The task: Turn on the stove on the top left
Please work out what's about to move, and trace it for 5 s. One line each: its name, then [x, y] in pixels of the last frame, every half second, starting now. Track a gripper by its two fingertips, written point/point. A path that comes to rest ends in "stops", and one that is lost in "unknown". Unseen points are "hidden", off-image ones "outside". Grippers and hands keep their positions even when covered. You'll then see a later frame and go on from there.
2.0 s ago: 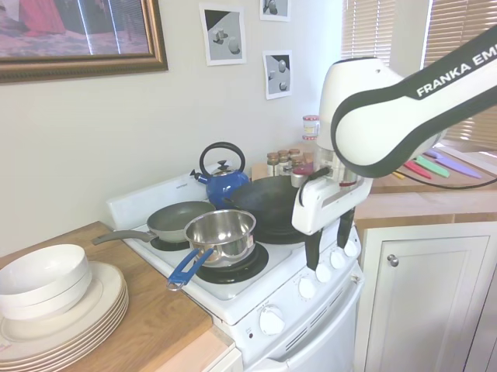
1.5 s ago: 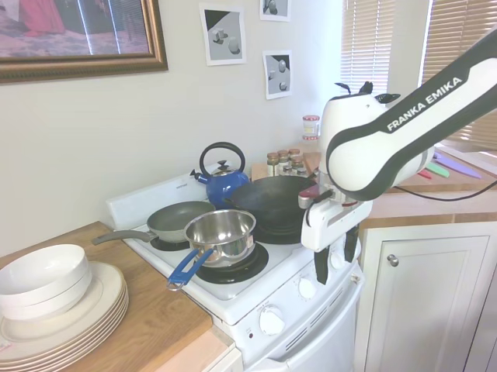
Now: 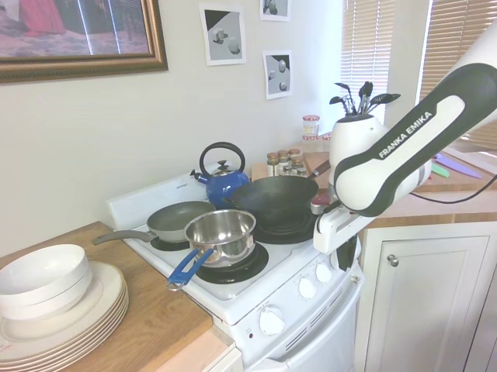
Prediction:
gripper: [346, 266]/[345, 267] [341, 266]/[341, 266] [334, 265]/[334, 265] [331, 265]/[331, 265] [328, 263]/[328, 263] stops

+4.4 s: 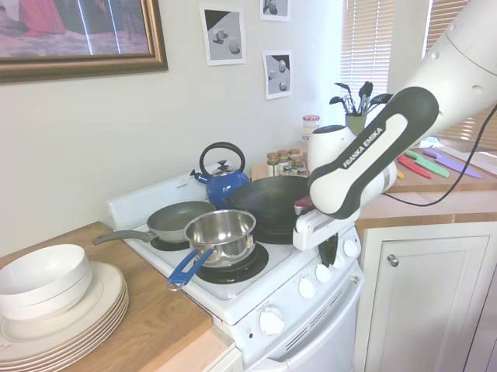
gripper: [328, 264]/[328, 264] [327, 265]/[327, 265] [321, 269]/[321, 269] [320, 270]/[320, 270] [319, 270]/[319, 270] [322, 274]/[322, 274] stops

